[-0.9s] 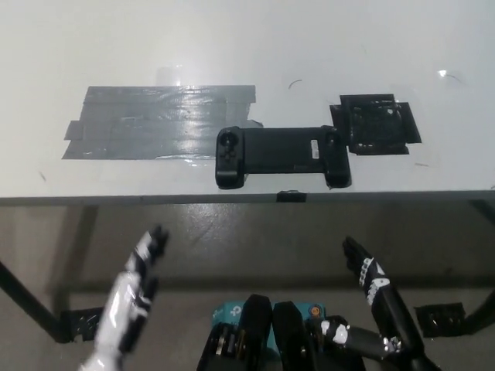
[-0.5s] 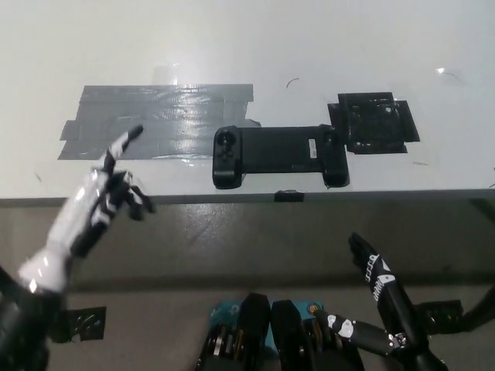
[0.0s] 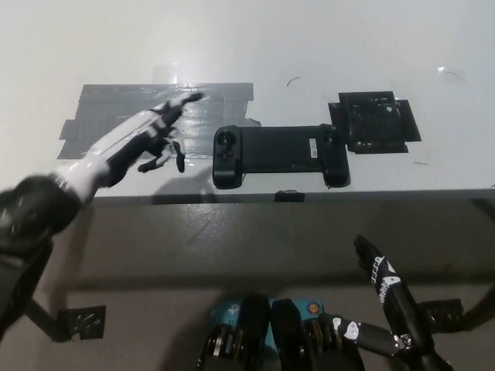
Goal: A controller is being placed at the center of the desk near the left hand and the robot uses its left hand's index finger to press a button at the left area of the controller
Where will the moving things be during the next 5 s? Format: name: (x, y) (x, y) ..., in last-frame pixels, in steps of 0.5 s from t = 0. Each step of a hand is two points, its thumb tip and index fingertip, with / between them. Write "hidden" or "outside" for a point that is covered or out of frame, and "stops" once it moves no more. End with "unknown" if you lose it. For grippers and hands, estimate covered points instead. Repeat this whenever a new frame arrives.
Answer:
left robot hand: (179, 110)/(201, 95) (243, 121)/(251, 142) (242, 120)/(246, 151) (230, 111)/(230, 141) (243, 118)/(238, 145) (238, 127)/(232, 152) (222, 118)/(219, 149) (221, 115)/(218, 148) (225, 116)/(221, 149) (226, 116)/(222, 149) (232, 123)/(226, 150)
right robot hand: (321, 316)/(359, 237) (326, 311)/(366, 233) (329, 296)/(370, 220) (329, 287)/(370, 213) (330, 285)/(370, 212) (331, 283)/(370, 208) (331, 276)/(369, 202) (330, 273)/(369, 199) (330, 271)/(369, 198) (330, 268)/(368, 195) (330, 264)/(369, 192)

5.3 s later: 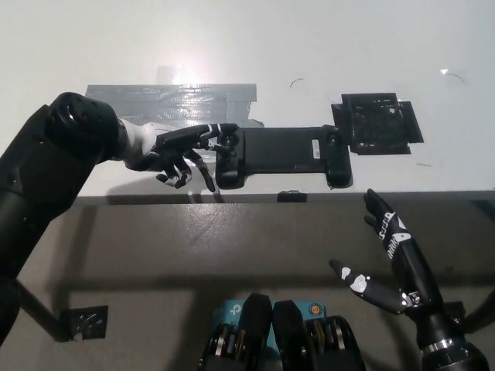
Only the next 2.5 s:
left robot hand: (236, 128)/(229, 150) (232, 134)/(230, 152) (196, 167)/(221, 171) (173, 228)/(209, 216) (171, 266)/(203, 249) (170, 275)/(194, 256)
right robot hand: (331, 262)/(370, 190) (329, 265)/(368, 192) (331, 271)/(368, 200) (330, 286)/(367, 215) (326, 302)/(365, 229) (323, 312)/(363, 237)

